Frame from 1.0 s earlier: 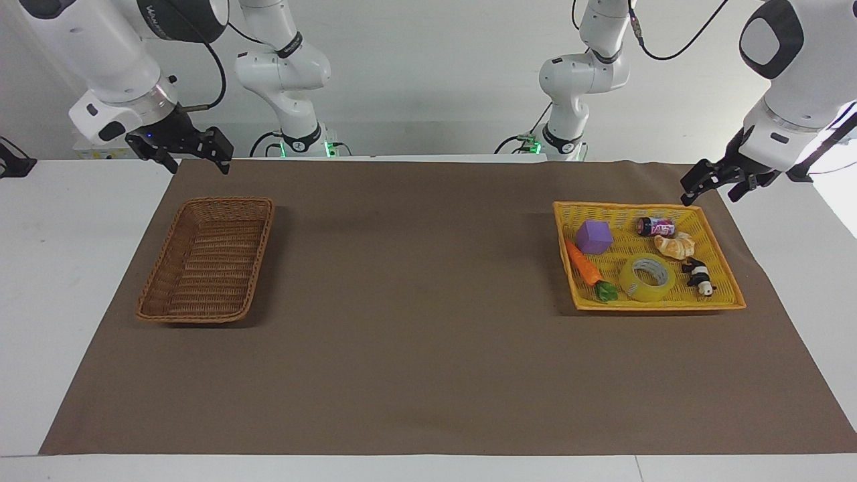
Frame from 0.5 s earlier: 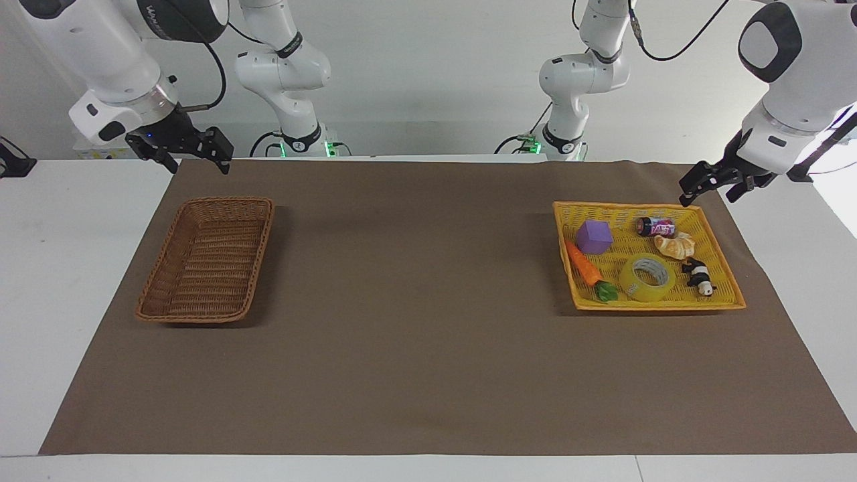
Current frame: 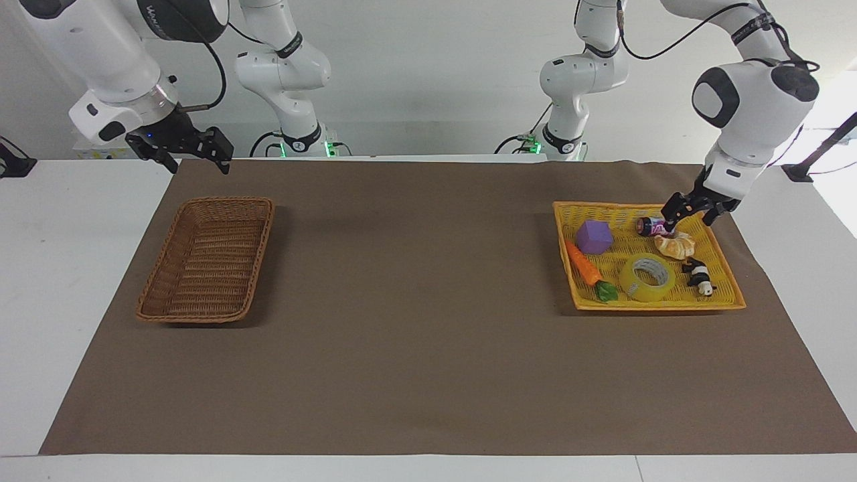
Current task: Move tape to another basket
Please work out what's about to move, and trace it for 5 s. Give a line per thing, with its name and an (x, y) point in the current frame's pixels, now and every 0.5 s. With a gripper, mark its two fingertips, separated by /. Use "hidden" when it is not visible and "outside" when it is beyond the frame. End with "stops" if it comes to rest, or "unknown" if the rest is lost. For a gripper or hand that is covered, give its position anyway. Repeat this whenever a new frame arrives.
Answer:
yellow tape roll: (647, 278) (647, 278) (647, 278) (647, 278) (632, 272) (566, 251) (500, 234) (472, 225) stops
robot's left gripper: (670, 229)/(707, 223) (663, 260)/(693, 255) (656, 272)/(681, 268) (651, 281)/(667, 279) (668, 279)/(676, 278) (558, 255)/(567, 254) (512, 241)/(520, 241) (481, 231)/(490, 232) stops
robot's right gripper: (176, 169)/(224, 170) (176, 169)/(224, 170) (176, 169)/(224, 170) (176, 169)/(224, 170) (176, 169)/(224, 170) (176, 169)/(224, 170) (180, 171)/(226, 168) (272, 200)/(299, 180) (370, 229)/(390, 211) (421, 234)/(440, 220) (432, 232)/(451, 218)

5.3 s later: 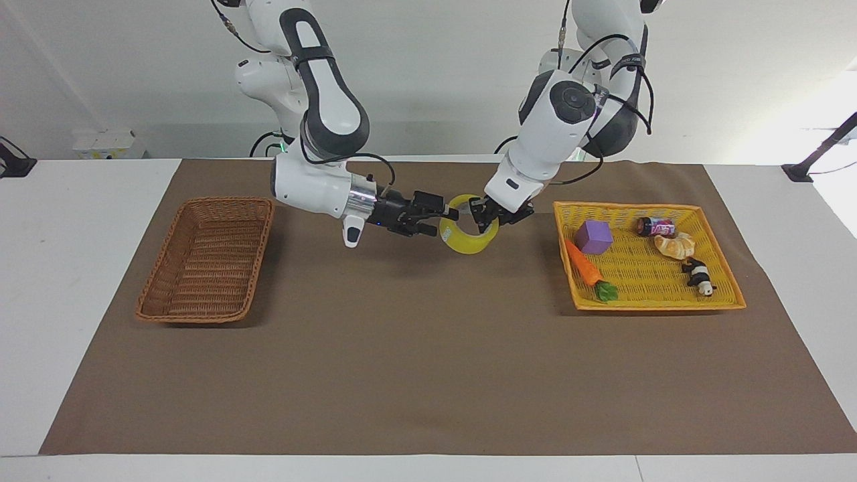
yellow tape roll: (469, 225) (469, 225) (467, 227) (462, 228) (412, 245) (268, 242) (226, 244) (216, 248) (213, 254) (210, 262) (210, 262)
robot's left gripper: (481, 231)/(490, 231) (482, 232)/(490, 232) (476, 230)/(493, 230) (555, 204)/(592, 202) (712, 205)/(760, 202) (727, 199)/(775, 195) (679, 194)/(723, 191) (670, 186)/(715, 184) stops
robot's right gripper: (436, 232)/(457, 217) (448, 227)/(459, 218) (445, 228)/(457, 219) (443, 230)/(454, 221) (400, 246)/(411, 237) (249, 248)/(258, 239) (192, 240)/(200, 230) (202, 251)/(210, 241) (191, 261)/(209, 240) (170, 248)/(208, 224) (174, 203)/(219, 196)

